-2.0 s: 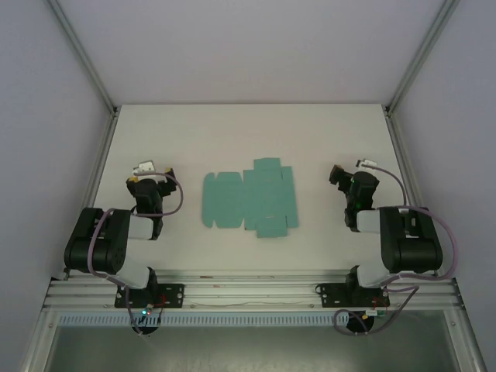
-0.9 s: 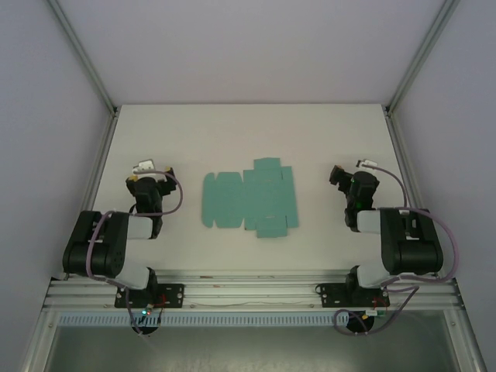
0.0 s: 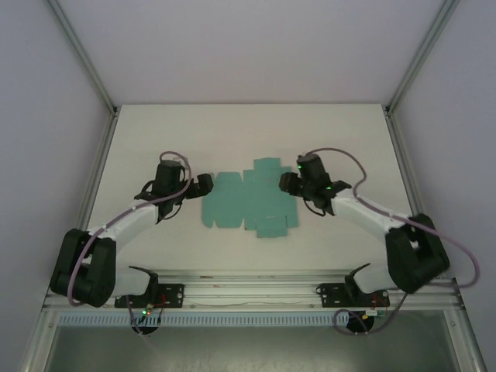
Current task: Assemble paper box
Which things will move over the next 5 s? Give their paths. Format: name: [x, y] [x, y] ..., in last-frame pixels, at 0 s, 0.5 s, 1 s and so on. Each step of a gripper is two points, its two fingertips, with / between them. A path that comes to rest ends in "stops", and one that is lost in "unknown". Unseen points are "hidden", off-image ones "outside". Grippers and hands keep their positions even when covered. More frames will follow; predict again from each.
teal paper box: [251, 198] [253, 197] [250, 192] [251, 190] [251, 172] [252, 167] [252, 167] [253, 172] [252, 200] [248, 206] [244, 212]
robot's left gripper: [188, 182]/[211, 179] [195, 194]/[217, 191] [212, 190]/[228, 187] [220, 185]/[222, 185] [221, 172]/[222, 172] [216, 158]/[216, 159] [214, 159]/[214, 159] [188, 170]/[207, 166] [182, 185]/[205, 179] [192, 184]/[213, 178] [200, 173]/[220, 167]
robot's right gripper: [278, 181]/[288, 181] [277, 194]/[284, 195] [277, 190]/[283, 191] [276, 189]/[282, 190] [281, 179]/[302, 178] [296, 169]/[306, 167] [297, 166]/[298, 166] [295, 178]/[295, 178] [284, 187]/[284, 187] [265, 183]/[265, 183] [253, 178]/[253, 178]

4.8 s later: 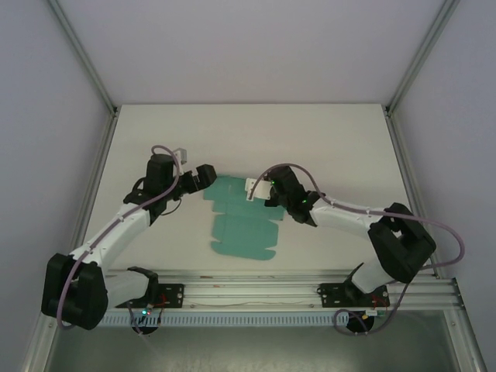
teal paper box: [244, 214] [245, 209] [244, 204] [242, 199] [240, 196] [240, 195] [241, 195] [240, 194] [239, 197] stops
robot's left gripper: [197, 177]/[217, 172] [208, 171]/[225, 165] [219, 170]/[233, 166] [228, 172]/[238, 168] [238, 166]/[240, 165] [218, 172]/[237, 165] [176, 196]/[198, 186] [184, 192]/[206, 185] [198, 184]/[216, 183] [214, 183]/[223, 184] [222, 183]/[226, 185]
robot's right gripper: [258, 181]/[258, 181] [251, 176]/[251, 176] [251, 174]/[251, 174] [251, 171]/[251, 171] [253, 171]/[253, 171] [253, 172]/[253, 172] [259, 165]/[259, 165] [259, 167]/[259, 167] [258, 169]/[258, 169] stops

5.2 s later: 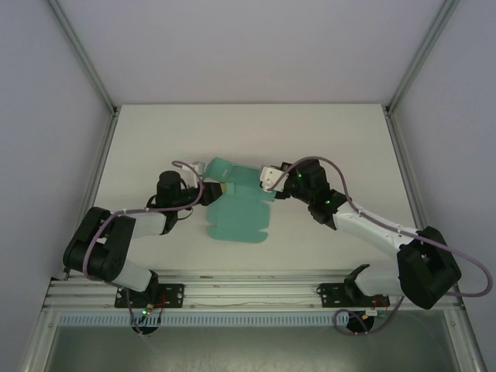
teal paper box: [241, 200] [241, 200] [252, 205] [253, 203] [254, 198] [256, 199] [256, 200] [257, 198] [255, 195] stops
robot's left gripper: [226, 185]/[228, 186] [225, 184]/[228, 185] [207, 182]/[225, 183] [177, 176]/[201, 169] [193, 175]/[213, 169] [217, 178]/[232, 180] [222, 181]/[235, 185] [227, 180]/[240, 185] [226, 178]/[239, 183] stops

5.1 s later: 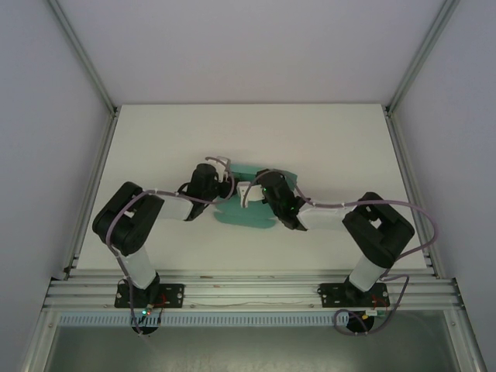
teal paper box: [252, 195] [251, 195] [251, 194] [250, 195] [249, 195] [249, 195] [248, 195] [245, 194] [243, 192] [240, 192] [237, 191]
robot's left gripper: [230, 174]/[241, 178] [235, 171]/[236, 171] [232, 170]/[234, 170] [225, 174]/[234, 176] [231, 176]/[232, 176] [220, 175]/[236, 177] [230, 174]/[231, 174] [224, 171]/[225, 171] [231, 172]/[231, 172] [230, 175]/[231, 175] [231, 168]/[231, 168]
robot's right gripper: [254, 173]/[254, 173] [252, 171]/[252, 171] [252, 171]/[252, 171] [252, 172]/[252, 172] [251, 172]/[251, 172] [251, 172]/[251, 171] [251, 171]/[251, 171] [262, 177]/[268, 149] [268, 183]/[279, 168] [267, 177]/[269, 176] [263, 179]/[263, 179]

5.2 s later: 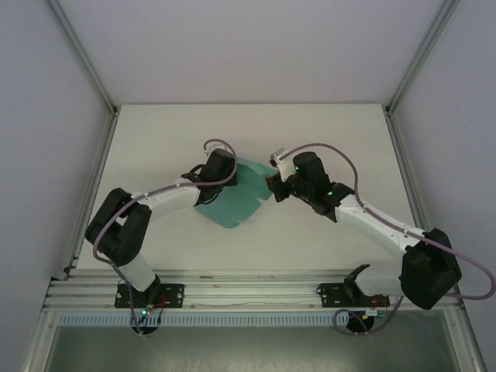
robot's left gripper: [229, 168]/[230, 168] [225, 173]/[228, 173] [223, 180]/[228, 180] [221, 178]/[228, 179] [227, 175]/[228, 175] [226, 175]/[227, 174] [208, 175]/[222, 174] [215, 175]/[224, 175] [224, 176]/[225, 176] stops
robot's right gripper: [262, 179]/[262, 178] [260, 182]/[260, 182] [256, 189]/[256, 189] [256, 188]/[256, 188] [256, 185]/[256, 184] [258, 183]/[258, 182] [257, 185]/[257, 185] [257, 185]/[257, 185] [257, 191]/[266, 181] [270, 172]/[295, 159] [256, 179]/[278, 166]

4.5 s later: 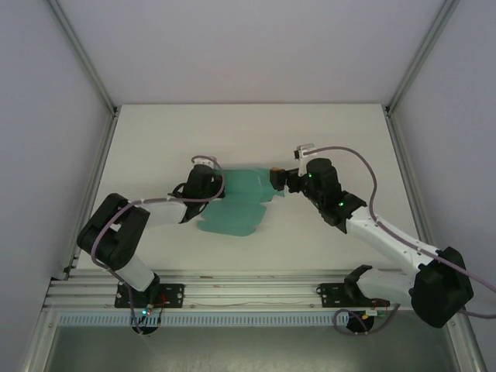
robot's right gripper: [270, 172]/[295, 159] [256, 179]/[278, 166] [251, 171]/[278, 164] [271, 184]/[299, 177] [275, 197]/[301, 191] [258, 189]/[282, 181] [254, 186]/[279, 178] [278, 187]/[301, 180] [282, 186]/[290, 180] [265, 196]/[269, 189] [256, 190]/[263, 183]

